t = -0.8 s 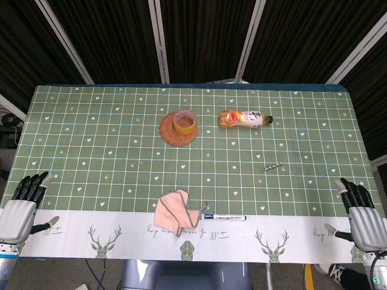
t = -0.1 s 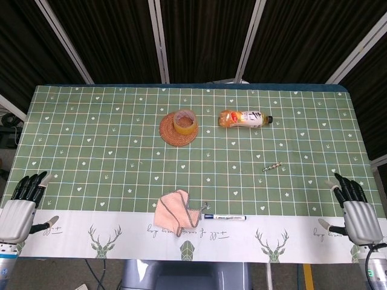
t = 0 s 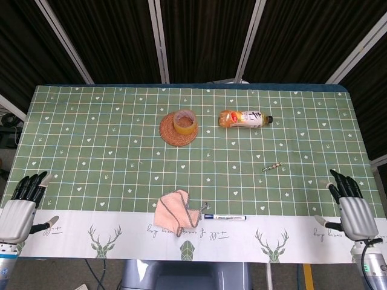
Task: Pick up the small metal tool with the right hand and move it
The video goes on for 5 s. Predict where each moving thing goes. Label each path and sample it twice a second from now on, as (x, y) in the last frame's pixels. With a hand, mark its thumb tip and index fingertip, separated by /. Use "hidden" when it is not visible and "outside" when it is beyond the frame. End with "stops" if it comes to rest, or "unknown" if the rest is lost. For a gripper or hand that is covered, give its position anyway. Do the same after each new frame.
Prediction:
small metal drill bit: (272, 167) (272, 167) (272, 167) (272, 167) (272, 167) (272, 167) (271, 167) (271, 168) (270, 169) (268, 166) (262, 159)
right robot hand: (315, 216)/(320, 180) (278, 192)/(279, 173) (270, 179)/(271, 169) (267, 177)/(268, 169) (264, 174)/(266, 168) (264, 173)/(265, 167) (264, 171)/(265, 168) (263, 172)/(264, 168) (262, 172)/(263, 168) (260, 167)/(261, 164) (255, 158)/(257, 155)

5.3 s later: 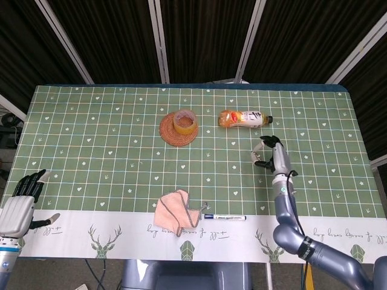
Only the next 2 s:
small metal drill bit: (258, 156) (250, 152) (241, 158) (237, 161) (241, 159)
right robot hand: (252, 154)/(253, 151) (246, 149)/(247, 146) (238, 156)/(239, 153) (235, 158)/(236, 155) (238, 156)/(239, 153)

